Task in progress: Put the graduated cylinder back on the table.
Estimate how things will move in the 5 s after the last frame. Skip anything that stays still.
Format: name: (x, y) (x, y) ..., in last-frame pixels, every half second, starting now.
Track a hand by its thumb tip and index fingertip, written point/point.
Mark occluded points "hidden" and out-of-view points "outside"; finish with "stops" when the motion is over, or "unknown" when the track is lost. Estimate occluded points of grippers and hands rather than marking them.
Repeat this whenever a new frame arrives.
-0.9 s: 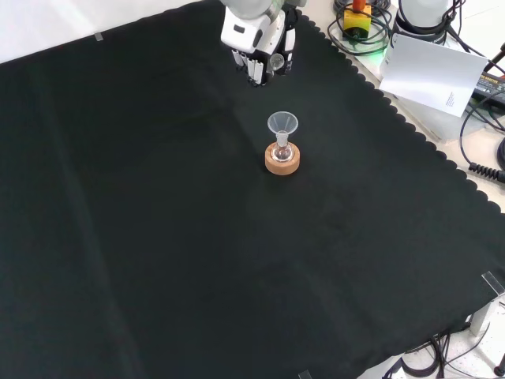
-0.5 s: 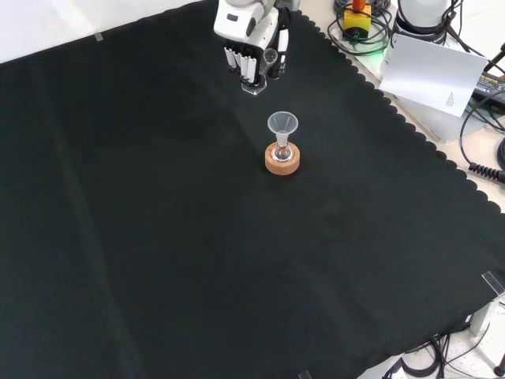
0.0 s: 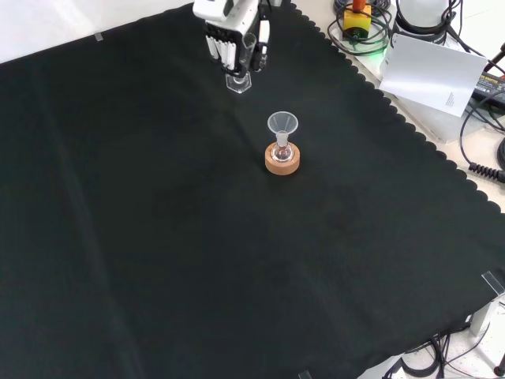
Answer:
clear graduated cylinder: (243, 63) (228, 80) (216, 94) (207, 105) (202, 113) (200, 119) (198, 124) (198, 126) (199, 127) (197, 127) (193, 126)
five-fingered robot hand: (256, 69)/(238, 75) (240, 85)/(220, 89) (228, 98)/(206, 101) (218, 110)/(196, 112) (214, 118)/(191, 120) (212, 123)/(190, 127) (210, 128)/(188, 133) (210, 130)/(186, 135) (211, 128)/(186, 137) (213, 124)/(181, 135) (213, 113)/(171, 123)

